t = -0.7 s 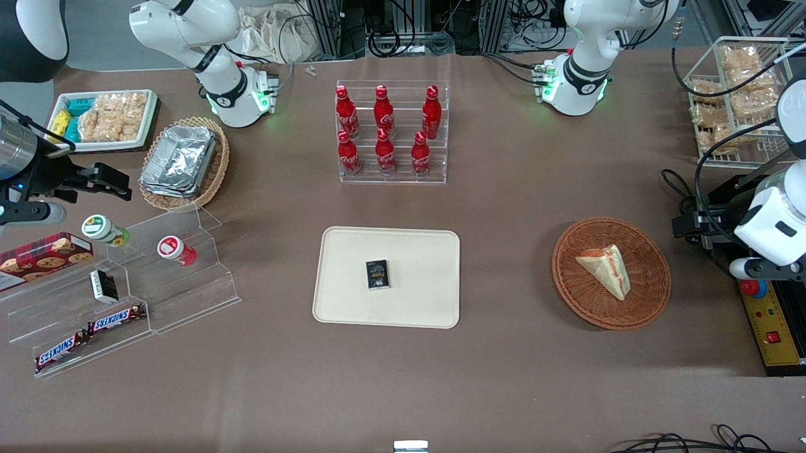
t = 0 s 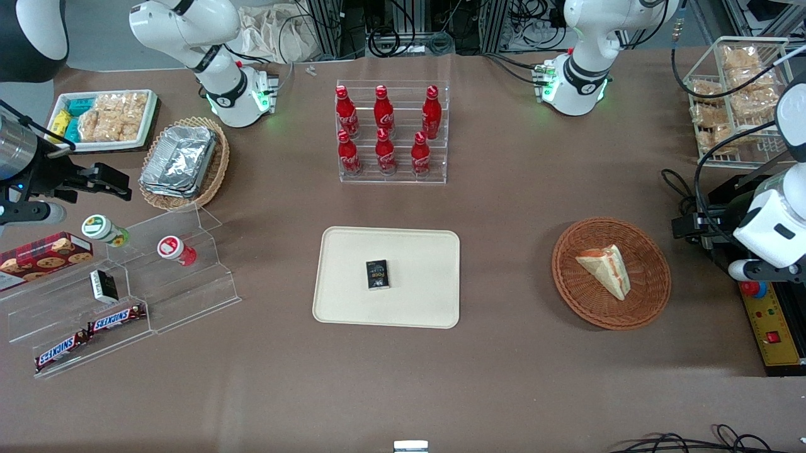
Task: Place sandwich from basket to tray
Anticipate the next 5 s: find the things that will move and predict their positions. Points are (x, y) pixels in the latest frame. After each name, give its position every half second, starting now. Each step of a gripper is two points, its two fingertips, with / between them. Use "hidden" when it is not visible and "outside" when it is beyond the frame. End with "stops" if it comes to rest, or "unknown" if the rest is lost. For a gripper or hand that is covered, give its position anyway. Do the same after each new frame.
wrapped triangular sandwich: (606, 269) (606, 269) (606, 269) (606, 269) (606, 269) (611, 264) (618, 257) (625, 250) (632, 242) (595, 235) (533, 242)
gripper: (674, 241)/(725, 240) (667, 233)/(716, 233) (661, 236)/(705, 234) (620, 252)/(658, 246) (605, 270)/(636, 255) (597, 277)/(625, 260) (599, 272)/(617, 261) (618, 254)/(628, 248) (643, 236)/(650, 232) (593, 228)/(600, 226) (525, 236)/(533, 236)

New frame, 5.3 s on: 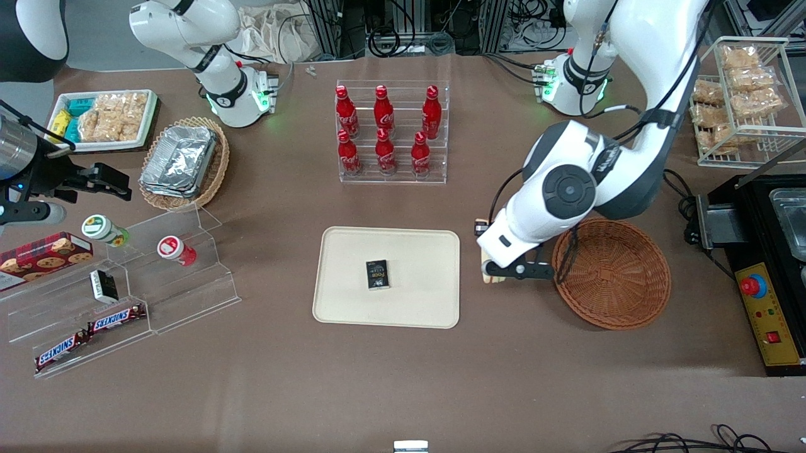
wrapped triangular sandwich: (495, 253) (459, 265) (445, 270) hidden hidden hidden hidden (440, 268) stops
gripper: (491, 242)/(498, 242) (456, 256)/(464, 257) (442, 263)/(449, 264) (441, 263)/(447, 264) (439, 262)/(445, 262) (431, 261)/(453, 262) (435, 258)/(470, 260) (493, 245)/(535, 246) (593, 220)/(642, 227) (642, 219)/(691, 220) (658, 219)/(707, 219)

